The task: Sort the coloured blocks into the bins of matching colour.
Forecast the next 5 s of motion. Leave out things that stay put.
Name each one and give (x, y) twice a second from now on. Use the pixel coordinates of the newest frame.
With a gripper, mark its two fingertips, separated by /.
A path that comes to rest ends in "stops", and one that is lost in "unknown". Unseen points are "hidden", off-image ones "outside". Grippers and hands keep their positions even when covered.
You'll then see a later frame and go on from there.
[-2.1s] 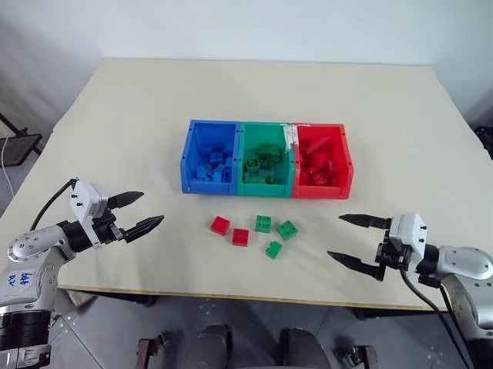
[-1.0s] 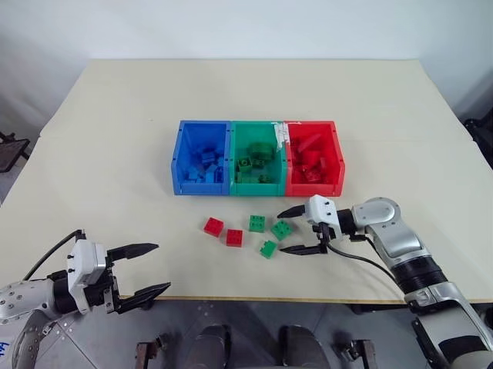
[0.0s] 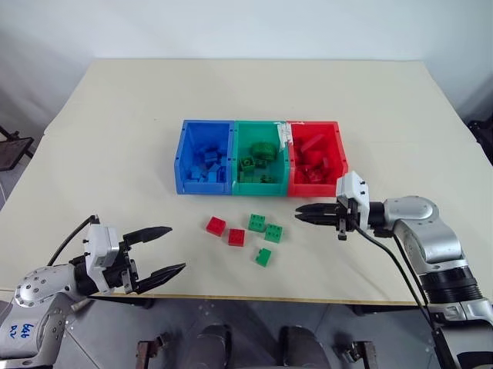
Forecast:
green square block: (273, 234) (272, 233) (269, 230) (262, 145) (258, 155) (255, 166) (258, 165) (260, 166) hidden (254, 165) (257, 165)
small green block: (263, 257) (262, 258) (261, 257) (260, 258) (260, 256) (260, 255) (263, 255) (263, 238) (259, 168) (263, 175) (267, 177)
left gripper: (173, 228)/(186, 264) (183, 233)/(193, 271) (178, 234)/(190, 271) (158, 214)/(180, 243) (181, 213)/(195, 244) (200, 214)/(208, 249) (185, 230)/(193, 266) (176, 236)/(187, 273) (167, 219)/(184, 250) (164, 213)/(183, 241) (168, 207)/(184, 235)
right gripper: (295, 209)/(294, 216) (275, 221)/(272, 241) (272, 222)/(267, 238) (270, 141)/(258, 155) (317, 179)/(304, 204) (350, 219)/(339, 255) (286, 227)/(283, 262) (262, 228)/(258, 248) (268, 162)/(255, 178) (280, 156)/(263, 182) (337, 207)/(326, 243)

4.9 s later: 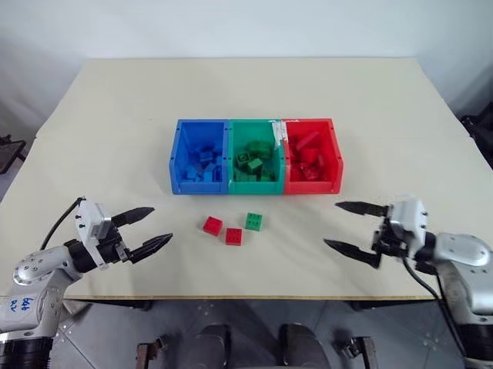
small green block: (265, 177) (275, 177) (272, 177) (273, 177) (275, 177) (275, 177) (273, 176) (274, 176) (275, 176) (273, 176) (269, 177)
green square block: (253, 221) (261, 221) (259, 221) (262, 224) (262, 225) (261, 224) (251, 223) (258, 188) (264, 152) (268, 159) (264, 167)
left gripper: (154, 208)/(173, 234) (222, 202)/(229, 237) (264, 200)/(268, 233) (271, 218)/(272, 228) (273, 216)/(273, 227) (267, 214)/(260, 235) (269, 221)/(264, 235) (272, 182)/(274, 195) (276, 143)/(283, 155) (243, 137)/(257, 157) (156, 170)/(173, 201)
right gripper: (334, 204)/(324, 240) (346, 219)/(337, 258) (350, 224)/(337, 261) (350, 224)/(335, 261) (349, 223)/(335, 258) (350, 222)/(336, 258) (352, 221)/(337, 257) (361, 201)/(340, 233) (370, 180)/(343, 210) (357, 179)/(333, 211) (322, 198)/(311, 239)

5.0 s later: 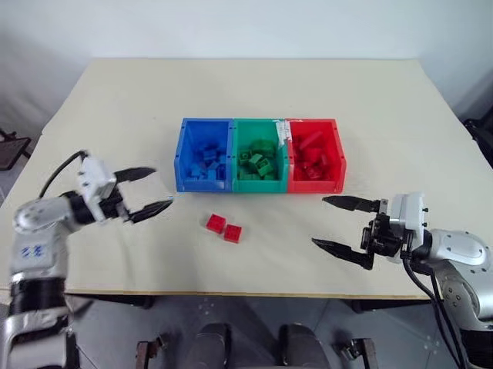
green square block: (256, 161) (263, 161) (257, 161) (262, 160) (265, 160) hidden (257, 160) (263, 160) (260, 160) (262, 160) (267, 160)
small green block: (269, 177) (277, 177) (270, 177) (275, 177) (277, 176) (275, 176) (270, 176) (277, 176) (273, 176) (276, 176) (280, 177)
green square block: (264, 167) (272, 168) (266, 167) (271, 167) (273, 167) (270, 167) (265, 166) (271, 167) (269, 167) (271, 167) (276, 167)
red square block: (232, 234) (238, 232) (233, 234) (247, 224) (280, 193) (324, 154) (310, 172) (316, 173) (313, 173) (315, 173) (320, 174)
red square block: (216, 224) (222, 222) (219, 224) (220, 225) (220, 225) (218, 225) (213, 226) (219, 224) (216, 225) (219, 224) (233, 206)
left gripper: (156, 170)/(173, 201) (190, 204)/(195, 241) (243, 213)/(238, 247) (253, 212)/(251, 233) (283, 182)/(289, 200) (328, 138)/(338, 157) (215, 146)/(224, 181) (153, 204)/(166, 236) (198, 206)/(216, 232) (211, 211)/(225, 231) (233, 198)/(243, 214)
right gripper: (322, 198)/(311, 239) (325, 215)/(321, 255) (349, 228)/(339, 265) (356, 225)/(340, 260) (374, 218)/(349, 247) (390, 214)/(357, 238) (347, 205)/(327, 241) (312, 211)/(307, 251) (330, 220)/(324, 260) (333, 217)/(324, 256) (343, 212)/(327, 247)

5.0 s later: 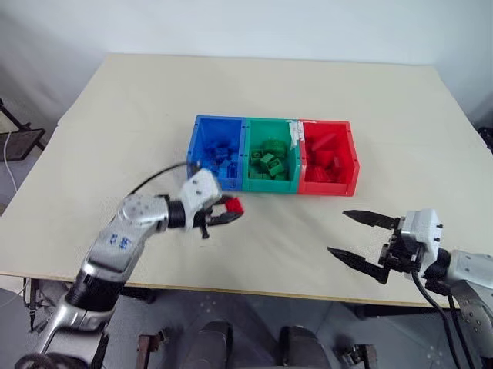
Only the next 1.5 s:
green square block: (267, 160) (261, 160) (255, 160) (254, 160)
small green block: (280, 177) (274, 176) (269, 176) (267, 175)
green square block: (276, 167) (270, 167) (263, 166) (262, 166)
red square block: (320, 174) (314, 173) (308, 172) (307, 171)
red square block: (233, 206) (265, 188) (296, 171) (317, 161)
left gripper: (233, 198)/(243, 214) (243, 182)/(251, 205) (254, 167)/(259, 196) (233, 165)/(240, 196)
right gripper: (343, 212)/(327, 247) (353, 211)/(333, 243) (364, 209)/(339, 240) (360, 208)/(337, 239)

